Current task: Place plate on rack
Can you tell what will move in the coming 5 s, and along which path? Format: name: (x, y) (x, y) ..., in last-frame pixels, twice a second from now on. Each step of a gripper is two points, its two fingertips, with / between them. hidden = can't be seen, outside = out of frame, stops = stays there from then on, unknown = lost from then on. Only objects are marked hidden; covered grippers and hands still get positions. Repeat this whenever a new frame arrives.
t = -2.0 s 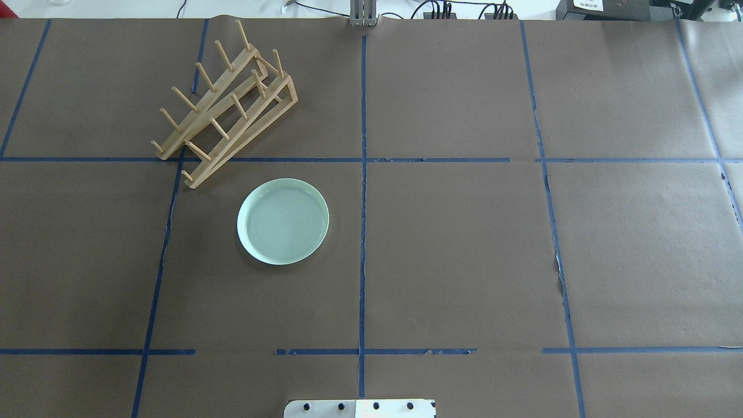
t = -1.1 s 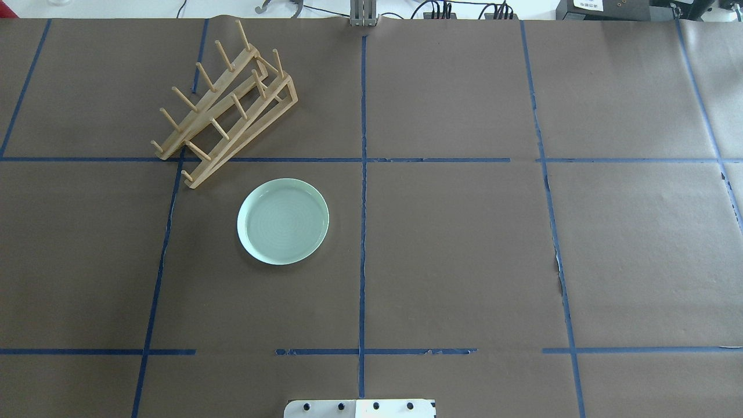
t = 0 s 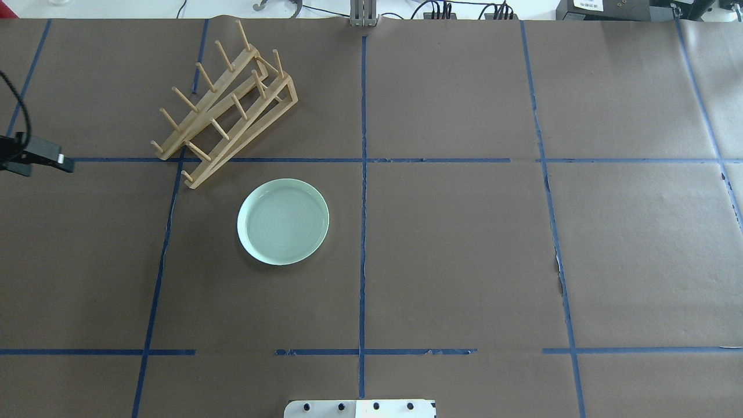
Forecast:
pale green plate: (283, 221) (283, 221) (283, 221) (283, 221) (283, 221) (283, 221) (283, 221) (284, 198) (284, 150) (269, 74) (252, 37)
robot's left gripper: (12, 166)/(53, 164) (174, 196)/(218, 182) (278, 208)/(322, 196) (300, 215)/(337, 207) (302, 217)/(333, 212) (304, 224)/(328, 220) (316, 225)/(318, 225) (324, 199)/(325, 198) (315, 106)/(316, 105) (269, 8)/(270, 7) outside

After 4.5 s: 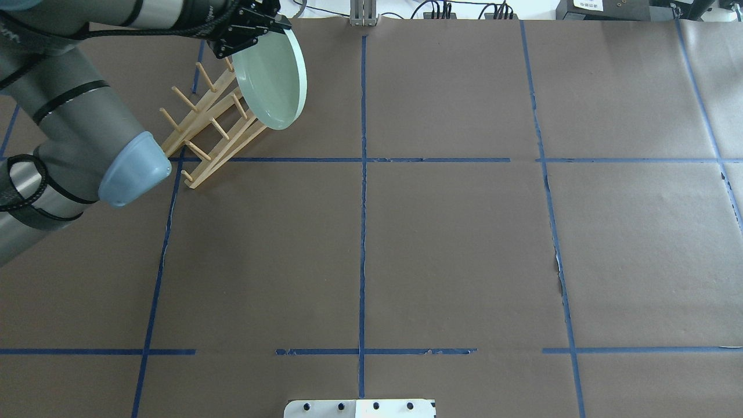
pale green plate: (269, 75) (252, 38) (236, 5) (231, 8) (234, 16) (236, 22) (239, 33) (242, 42) (245, 48) stops
robot's left gripper: (271, 10)/(272, 9) outside outside outside outside outside outside (229, 5)/(229, 4) (232, 11)/(232, 10) (236, 17)/(236, 15) (228, 28)/(237, 3)

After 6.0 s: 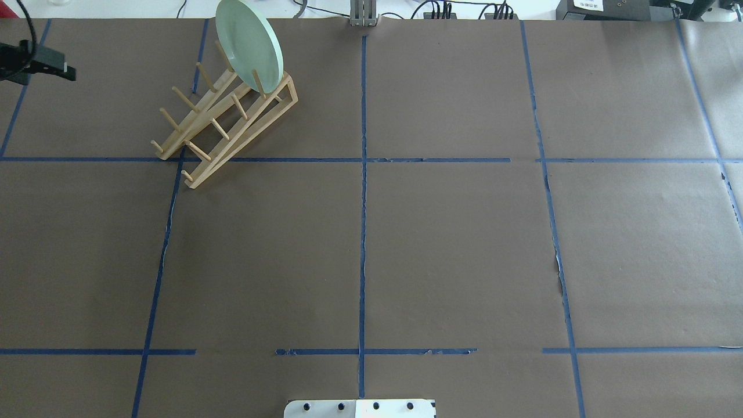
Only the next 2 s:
robot's left gripper: outside/(45, 82) outside outside outside outside

